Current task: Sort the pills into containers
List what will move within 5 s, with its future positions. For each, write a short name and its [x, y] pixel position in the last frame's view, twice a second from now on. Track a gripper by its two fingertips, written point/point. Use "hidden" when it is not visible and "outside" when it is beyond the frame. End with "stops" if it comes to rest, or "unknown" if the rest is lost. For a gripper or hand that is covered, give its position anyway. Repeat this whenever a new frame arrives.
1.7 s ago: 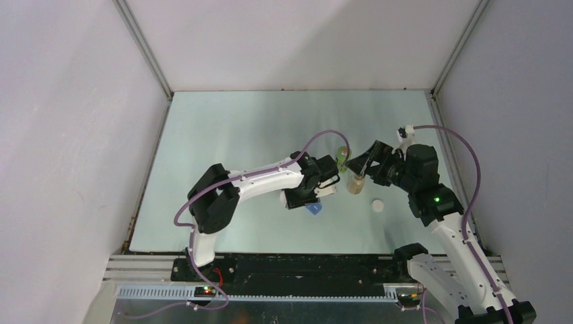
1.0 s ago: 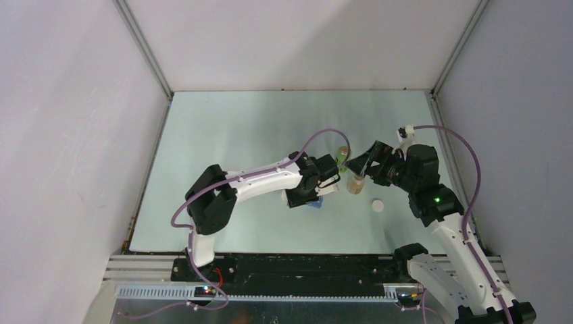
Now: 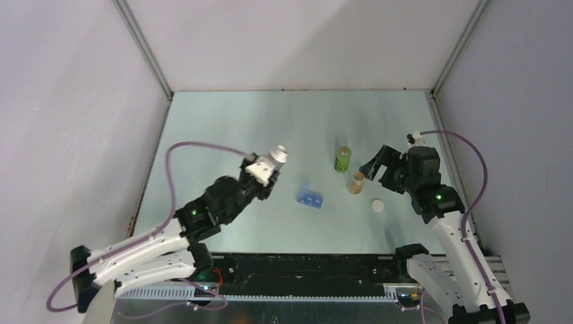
white pill bottle with dark blue label: [276, 159] [269, 154] [263, 150] [263, 151] [267, 152] [278, 158] [295, 167] [303, 172] [304, 175] [310, 185] [310, 191]
white bottle cap: [378, 206] [378, 206] [378, 206] [378, 206] hidden hidden [329, 167] [324, 169] [325, 170] [327, 171] [327, 179]
robot's left gripper: [266, 162]/[279, 171] [266, 151]/[279, 158] [260, 152]/[273, 158] [260, 152]/[273, 159] [263, 153]/[276, 160] [274, 159]/[286, 167] [291, 165]/[300, 178] [302, 171]/[308, 185] [300, 173]/[307, 186] [308, 181]/[312, 196] [309, 186]/[312, 201]
robot's right gripper: [361, 168]/[381, 178] [371, 187]/[391, 198] [373, 205]/[393, 217] [374, 201]/[391, 211] [376, 204]/[386, 209] [377, 186]/[386, 192] [340, 167]/[347, 167] [318, 173]/[324, 169] [322, 173]/[328, 168] [324, 172]/[331, 167] [326, 182]/[333, 177]

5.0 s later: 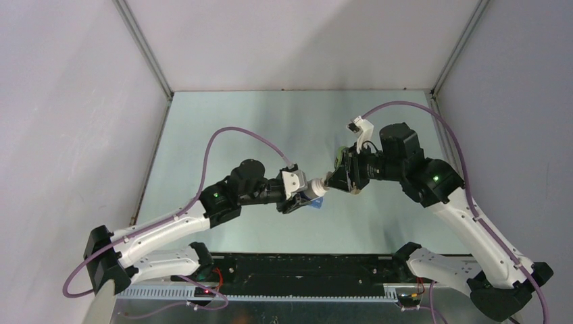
white bottle cap: [327, 180] [325, 183] [324, 184] [322, 186] [321, 187] [317, 187] [316, 185] [319, 184] [324, 187] stops
robot's right gripper: [326, 182]/[333, 178] [324, 184]/[330, 180] [323, 185]/[330, 181] [321, 187]/[328, 182] [319, 190]/[325, 185] [314, 185]/[321, 184] [309, 182]/[326, 182] [318, 181]/[335, 173] [323, 189]/[335, 176] [319, 182]/[328, 174] [317, 173]/[335, 167]

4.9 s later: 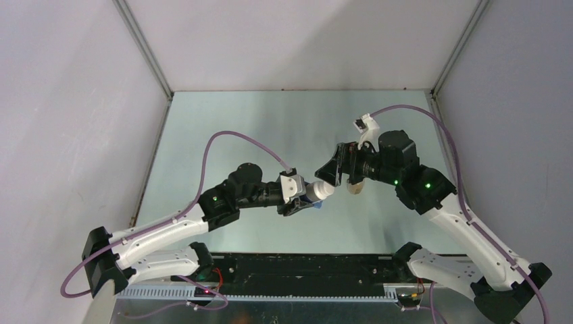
robot's right gripper: [316, 173]/[335, 167] [323, 191]/[336, 177] [322, 186]/[328, 181] [315, 175]/[333, 176] [328, 186]/[343, 172] [325, 193]/[329, 186] [321, 182]/[327, 179] [321, 185]/[337, 173] [326, 193]/[333, 182] [324, 189]/[330, 184] [317, 174]/[337, 173]

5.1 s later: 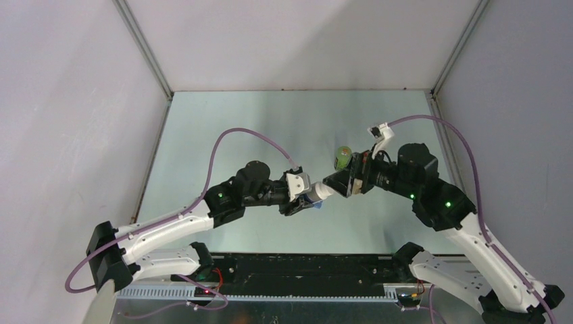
robot's right gripper: [324, 179]/[342, 170] [324, 198]/[336, 182] [324, 198]/[331, 187] [321, 185]/[328, 183] [319, 175]/[336, 169] [328, 196]/[336, 182] [328, 198]/[333, 187] [321, 186]/[330, 178] [323, 176]/[342, 166] [325, 199]/[334, 184] [319, 187]/[326, 182]

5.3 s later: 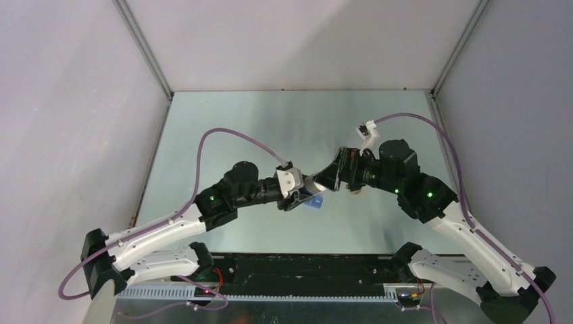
white pill bottle with dark blue label: [311, 185] [316, 188] [315, 196] [317, 186] [317, 192] [319, 198] [319, 198] [315, 191] [315, 187] [316, 187] [317, 192]
white bottle cap: [321, 182] [326, 185] [325, 194] [326, 183] [326, 189] [328, 196] [329, 195] [325, 188] [324, 183] [325, 183] [326, 189]
robot's left gripper: [310, 180]/[314, 196] [314, 187]/[317, 203] [314, 193]/[315, 209] [311, 184]/[314, 200] [313, 187]/[315, 203] [315, 195]/[316, 211] [315, 196]/[316, 212] [313, 190]/[315, 205] [310, 180]/[315, 195] [313, 184]/[316, 199] [314, 191]/[317, 207]
robot's right gripper: [314, 178]/[333, 175] [326, 194]/[338, 173] [324, 193]/[332, 180] [320, 173]/[330, 173] [328, 179]/[343, 167] [329, 203]/[338, 182] [328, 199]/[336, 184] [325, 188]/[330, 182] [318, 168]/[331, 168] [327, 185]/[340, 170] [326, 190]/[332, 181]

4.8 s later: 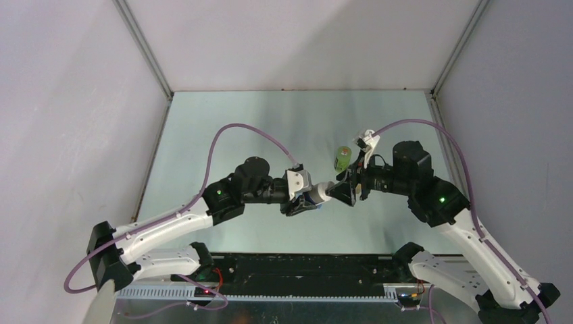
white pill bottle with dark blue label: [318, 193] [314, 189] [315, 183] [316, 184] [315, 188] [312, 185] [312, 183] [333, 186] [378, 191] [382, 193] [383, 192]
white bottle cap: [328, 191] [323, 185] [324, 179] [326, 180] [324, 184] [321, 182] [321, 179] [321, 177] hidden hidden [385, 187]
robot's left gripper: [315, 191]/[317, 206] [311, 186]/[315, 201] [309, 178]/[315, 193] [314, 185]/[317, 201] [314, 186]/[317, 201] [309, 183]/[313, 197] [310, 179]/[315, 194] [307, 170]/[320, 196] [279, 155]/[301, 169] [263, 153]/[287, 162] [261, 155]/[284, 162]
robot's right gripper: [326, 191]/[336, 178] [322, 180]/[328, 177] [318, 173]/[338, 168] [327, 184]/[341, 172] [326, 184]/[330, 181] [318, 176]/[336, 177] [312, 177]/[330, 175] [323, 171]/[335, 171] [377, 187]/[389, 193] [378, 185]/[395, 195] [376, 166]/[393, 174]

